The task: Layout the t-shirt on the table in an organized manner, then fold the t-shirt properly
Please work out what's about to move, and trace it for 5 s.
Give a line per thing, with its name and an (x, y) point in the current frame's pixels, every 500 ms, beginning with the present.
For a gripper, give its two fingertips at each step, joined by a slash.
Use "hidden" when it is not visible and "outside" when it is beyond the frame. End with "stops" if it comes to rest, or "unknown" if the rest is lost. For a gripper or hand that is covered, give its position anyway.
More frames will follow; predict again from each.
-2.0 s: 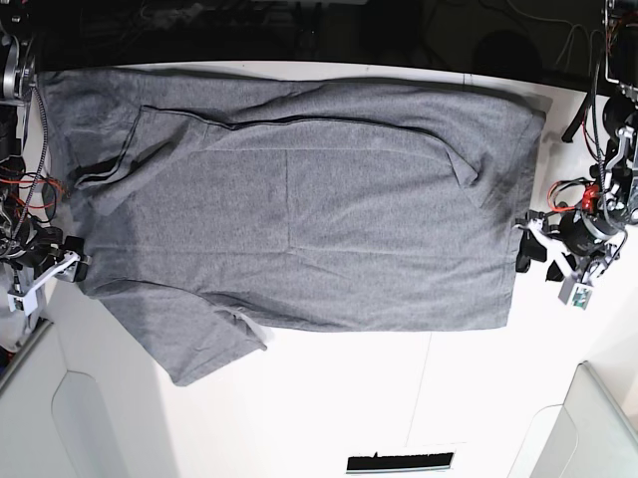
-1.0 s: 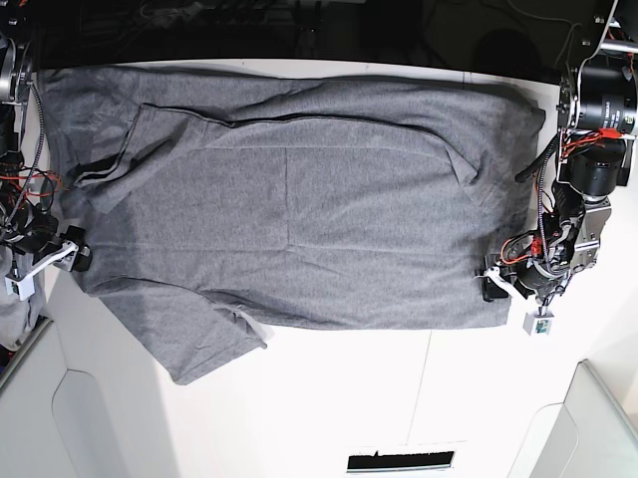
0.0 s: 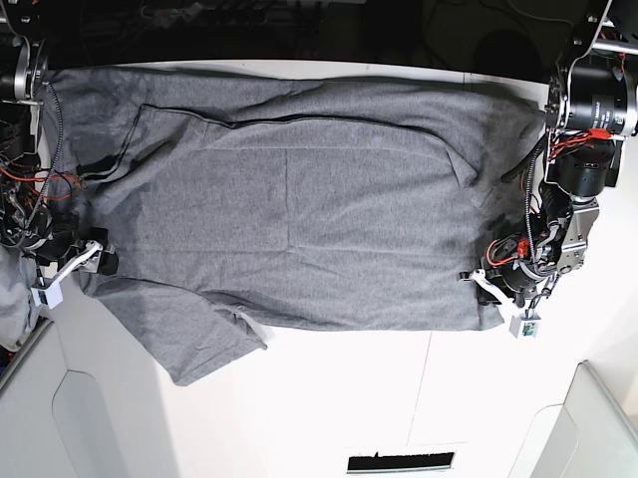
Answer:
grey t-shirt: (289, 206) (288, 205) (286, 190) (284, 186) (283, 182) (282, 179) (282, 179) (283, 179) (285, 179) (287, 172) (280, 152)
robot's left gripper: (480, 303)/(465, 303) (468, 308)/(466, 308) (494, 265)/(492, 264) (472, 234)/(470, 233) (473, 226)/(472, 225) (473, 224)/(471, 223) (473, 223)/(471, 222) (472, 224)/(470, 223) (471, 225)/(470, 224) (476, 231)/(475, 230) (496, 197)/(495, 195)
robot's right gripper: (114, 277)/(87, 273) (99, 290)/(98, 290) (77, 260)/(75, 260) (29, 283)/(7, 273) (79, 321)/(53, 313) (143, 298)/(116, 297) (115, 327)/(88, 321) (125, 295)/(99, 289) (143, 301)/(142, 301) (130, 280)/(129, 280) (101, 238)/(100, 239)

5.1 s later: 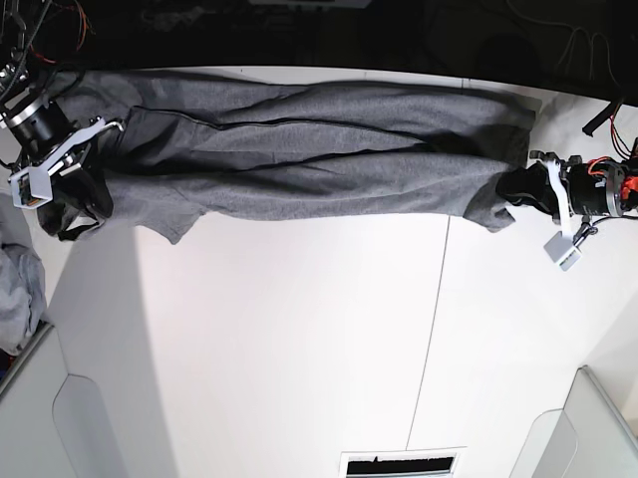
grey t-shirt: (279, 148) (277, 147) (277, 147) (277, 147) (279, 146) (279, 146) (279, 147) (278, 147) (288, 148) (287, 150) (256, 148)
robot's left gripper: (494, 191)/(492, 190) (495, 180)/(490, 176) (495, 182)/(490, 177) (498, 187)/(487, 176) (517, 152)/(503, 142) (558, 181)/(534, 174) (521, 159)/(494, 153) (487, 158)/(461, 150) (524, 178)/(520, 177) (493, 209)/(490, 206) (382, 170)/(378, 167)
robot's right gripper: (107, 224)/(106, 224) (133, 163)/(132, 163) (146, 155)/(132, 155) (114, 214)/(113, 214) (122, 151)/(122, 151) (120, 163)/(120, 163) stops

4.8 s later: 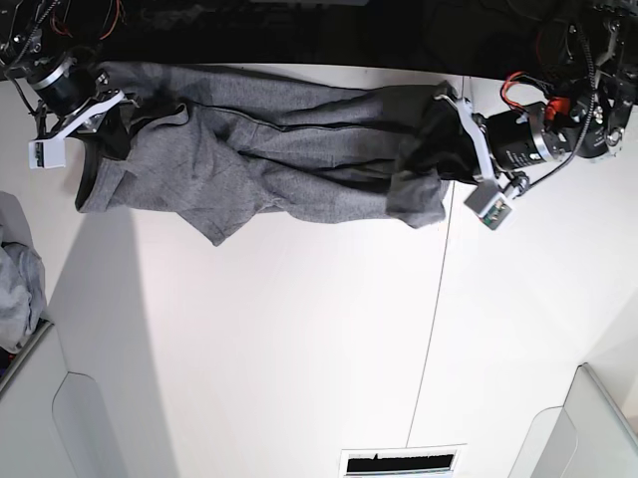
robot's left gripper: (408, 170)/(405, 166) (361, 186)/(337, 169) (351, 184)/(326, 167) (399, 192)/(375, 176) (399, 190)/(375, 175) (399, 190)/(375, 174) (391, 188)/(368, 171) (391, 188)/(368, 170) (392, 190)/(368, 173) (399, 175)/(376, 161) (403, 172)/(381, 158)
robot's right gripper: (122, 162)/(121, 162) (122, 162)/(121, 162) (60, 183)/(60, 183) (91, 149)/(64, 143) (107, 157)/(84, 149) (130, 151)/(114, 147) (117, 155)/(103, 152) (61, 178)/(61, 178) (143, 178)/(143, 178) (115, 188)/(115, 188) (48, 192)/(19, 185)

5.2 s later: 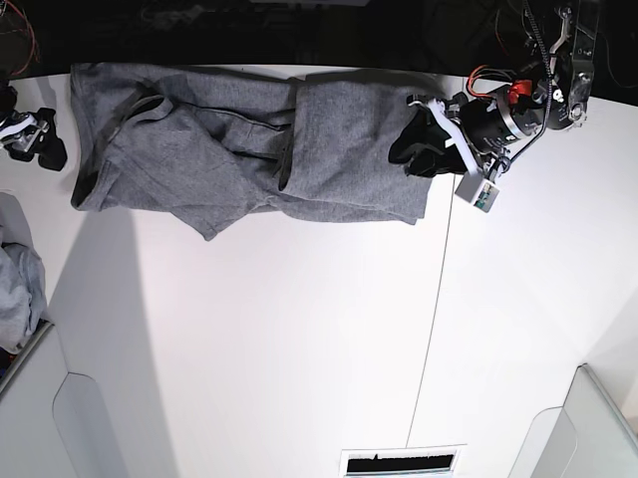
grey t-shirt: (248, 144) (248, 144) (250, 145) (229, 161) (243, 173) (279, 174) (280, 165) (280, 165) (280, 162) (280, 159) (280, 156)
robot's left gripper: (404, 172)/(381, 158) (404, 174)/(381, 160) (403, 174)/(381, 160) (429, 179)/(406, 165) (377, 136)/(355, 122) (359, 147)/(337, 135) (411, 164)/(389, 154) (383, 167)/(362, 146) (309, 159)/(287, 136) (373, 161)/(352, 139) (334, 153)/(326, 140)
robot's right gripper: (58, 172)/(32, 163) (111, 153)/(90, 142) (121, 169)/(117, 167) (80, 212)/(78, 211) (140, 262)/(139, 262) (335, 185)/(313, 197) (295, 246)/(267, 259) (192, 284)/(192, 284) (234, 248)/(234, 248) (233, 237)/(233, 237) (224, 272)/(224, 272)

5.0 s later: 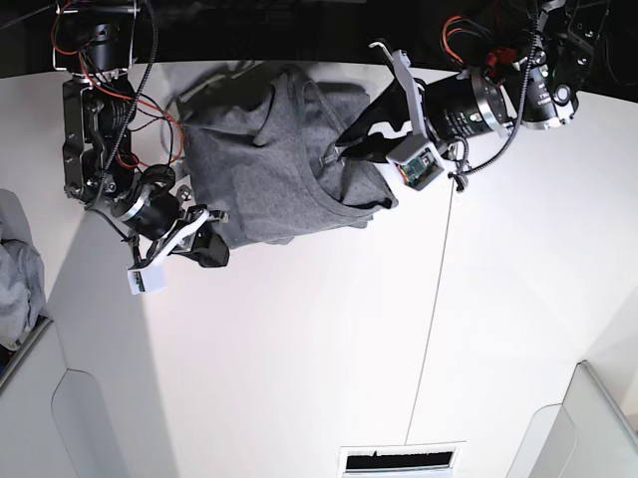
grey t-shirt: (280, 156) (282, 156) (285, 171) (307, 187) (309, 187) (308, 184) (308, 186) (308, 185) (306, 188) (303, 191) (302, 193)
robot's left gripper: (334, 153)/(326, 140) (306, 121)/(297, 112) (325, 177)/(325, 176) (342, 248)/(341, 248) (364, 279)/(363, 279) (343, 171)/(343, 171) (337, 202)/(336, 201) (348, 141)/(347, 140) (330, 168)/(330, 167) (393, 98)/(393, 97) outside
robot's right gripper: (224, 272)/(224, 272) (250, 270)/(250, 270) (252, 229)/(251, 229) (260, 182)/(260, 182) (275, 248)/(275, 248) (303, 230)/(303, 230) (315, 270)/(315, 270) (315, 222)/(315, 222) (320, 260)/(320, 260) (274, 183)/(274, 183) (239, 11)/(239, 11)

